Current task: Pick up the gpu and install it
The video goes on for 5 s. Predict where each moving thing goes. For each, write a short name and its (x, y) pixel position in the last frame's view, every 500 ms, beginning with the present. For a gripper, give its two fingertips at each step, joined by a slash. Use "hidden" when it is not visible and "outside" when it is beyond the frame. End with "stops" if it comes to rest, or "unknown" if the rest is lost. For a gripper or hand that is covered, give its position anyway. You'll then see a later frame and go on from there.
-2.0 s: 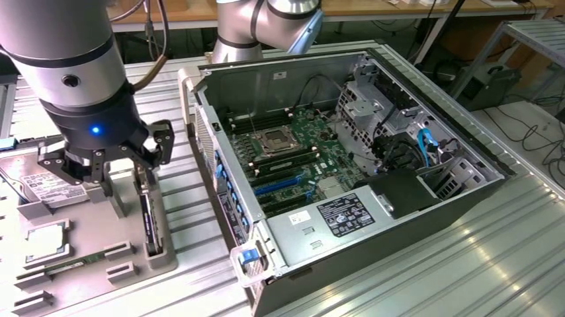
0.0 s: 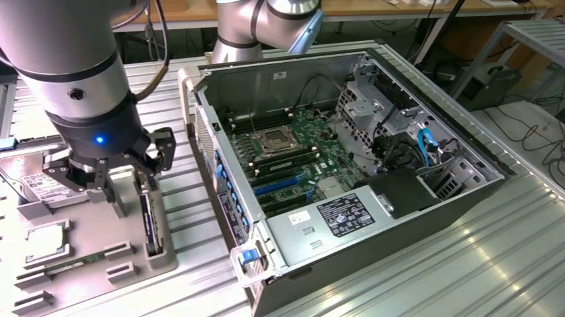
gripper: (153, 187)/(114, 197) (153, 188)/(115, 199) (153, 190)/(116, 200) (154, 191)/(116, 202) (154, 193)/(117, 203) (155, 195)/(118, 205) (156, 197)/(119, 208) (155, 201)/(118, 212) stops

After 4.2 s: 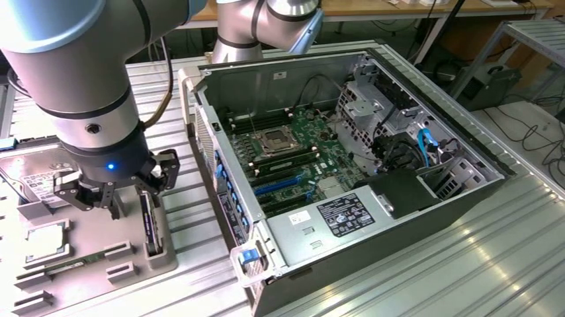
gripper: (156, 204)/(119, 214) (156, 204)/(119, 214) (156, 204)/(120, 215) (157, 205)/(121, 215) (158, 205)/(122, 215) (161, 207)/(126, 217) (163, 209)/(128, 219) (163, 210)/(129, 220) (165, 211)/(130, 221) (155, 218)/(144, 221) (155, 216)/(143, 219)

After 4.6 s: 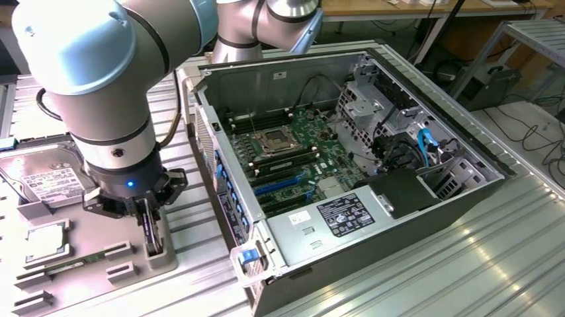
graphics card: (149, 217) (147, 213) (145, 209) (145, 207) (144, 205) (143, 203) (142, 201) (141, 198) (140, 196) (139, 193) (138, 191)
gripper: (155, 218)/(144, 221) (155, 214)/(143, 218) (152, 206)/(139, 209) (151, 204)/(139, 207) (151, 201)/(138, 205) (150, 198)/(137, 201) (149, 196)/(136, 199) (148, 193)/(134, 196) (146, 190)/(133, 193) (145, 187)/(132, 190) (145, 185)/(131, 188)

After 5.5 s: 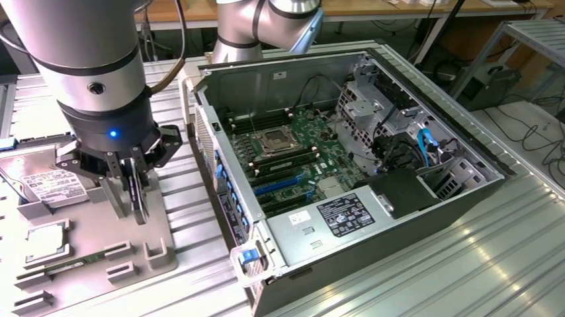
graphics card: (138, 188) (137, 186) (135, 184) (134, 181) (133, 178) (132, 175) (131, 173) (130, 170) (129, 167) (128, 164) (126, 161)
gripper: (144, 182)/(130, 185) (143, 180)/(129, 183) (142, 178)/(128, 181) (141, 175)/(127, 179) (140, 173)/(126, 176) (139, 170)/(125, 173) (138, 167)/(124, 170) (137, 164)/(122, 167) (136, 162)/(121, 165) (135, 159)/(120, 162) (134, 154)/(118, 157)

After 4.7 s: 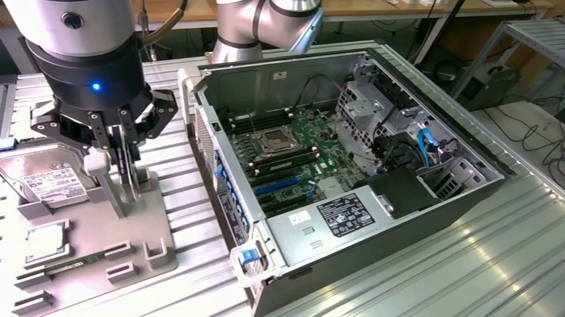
graphics card: (127, 163) (126, 160) (124, 156) (123, 152) (121, 148) (118, 142) (116, 138) (115, 135) (114, 131) stops
gripper: (135, 157)/(119, 160) (133, 152)/(117, 155) (133, 152)/(117, 155) (131, 148)/(115, 151) (129, 143)/(113, 146) (127, 137)/(110, 140) (126, 134)/(109, 136) (125, 131)/(108, 134) (124, 127)/(106, 130) (122, 123)/(105, 126) (121, 121)/(103, 123)

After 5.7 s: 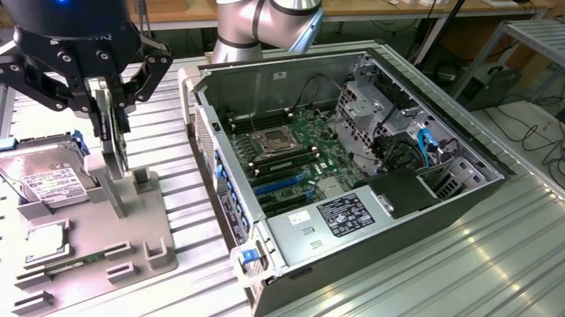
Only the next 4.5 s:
graphics card: (111, 130) (108, 125) (106, 119) (103, 114) (106, 112) (110, 112) (115, 111) (122, 110) (130, 109) (138, 107)
gripper: (123, 128)/(104, 130) (122, 125)/(103, 128) (119, 117)/(99, 120) (116, 109)/(95, 111) (116, 109)/(95, 111) (119, 108)/(99, 111) (127, 108)/(107, 110) (136, 106)/(117, 109) (143, 105)/(124, 108) (148, 105)/(129, 107)

